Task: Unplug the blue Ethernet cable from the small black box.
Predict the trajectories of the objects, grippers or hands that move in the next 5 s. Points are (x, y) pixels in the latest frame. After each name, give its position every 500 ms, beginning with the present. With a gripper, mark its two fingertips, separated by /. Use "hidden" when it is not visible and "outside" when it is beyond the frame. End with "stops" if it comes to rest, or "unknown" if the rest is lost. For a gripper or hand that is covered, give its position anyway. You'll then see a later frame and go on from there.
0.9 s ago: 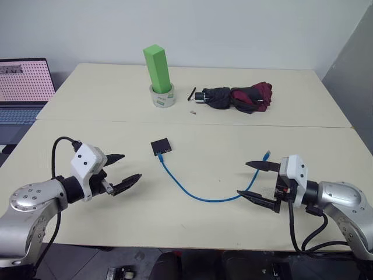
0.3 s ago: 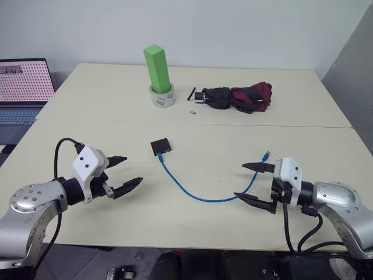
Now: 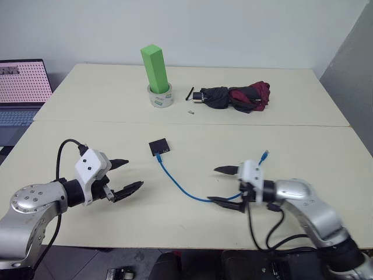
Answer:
small black box: (161, 146) (161, 146) (161, 146) (182, 156) (202, 166) (200, 164) (193, 158) (180, 161) (176, 162) (178, 162) (182, 162)
blue Ethernet cable: (214, 201) (214, 201) (217, 199) (250, 193) (283, 187) (281, 185) (278, 178) (261, 171) (256, 169) stops
left gripper: (129, 161)/(144, 182) (131, 165)/(145, 187) (133, 164)/(145, 187) (143, 168)/(153, 192) (153, 173)/(161, 197) (158, 172)/(166, 195) (165, 165)/(173, 181) (176, 157)/(183, 170) (181, 161)/(185, 167) (183, 164)/(187, 167) (186, 163)/(189, 167)
right gripper: (214, 170)/(207, 198) (181, 174)/(173, 195) (178, 180)/(176, 184) (206, 179)/(203, 186) (234, 177)/(230, 188) (213, 166)/(209, 175) (206, 159)/(206, 164) (194, 159)/(195, 165) (191, 160)/(192, 166) (198, 156)/(200, 172) (200, 157)/(199, 178)

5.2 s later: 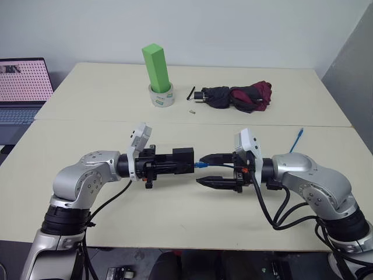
small black box: (184, 161) (184, 162) (185, 163) (185, 166) (186, 168) (186, 169) (185, 170) (180, 170) (171, 151) (141, 134) (132, 142)
blue Ethernet cable: (258, 169) (258, 169) (258, 170) (258, 171) (259, 172) (259, 173) (264, 176) (286, 187) (303, 185) stops
left gripper: (188, 163)/(190, 167) (188, 164)/(190, 168) (189, 165)/(191, 169) (189, 168)/(191, 172) (190, 169)/(192, 173) (191, 170)/(193, 174) (189, 171)/(192, 175) (185, 170)/(186, 174) (175, 149)/(178, 154) (141, 132)/(147, 136) (133, 140)/(138, 143)
right gripper: (199, 160)/(196, 180) (200, 160)/(195, 175) (198, 166)/(196, 172) (198, 169)/(196, 176) (198, 170)/(196, 182) (199, 170)/(197, 180) (204, 172)/(202, 177) (227, 168)/(225, 174) (242, 149)/(236, 163) (217, 140)/(209, 164) (211, 140)/(203, 164)

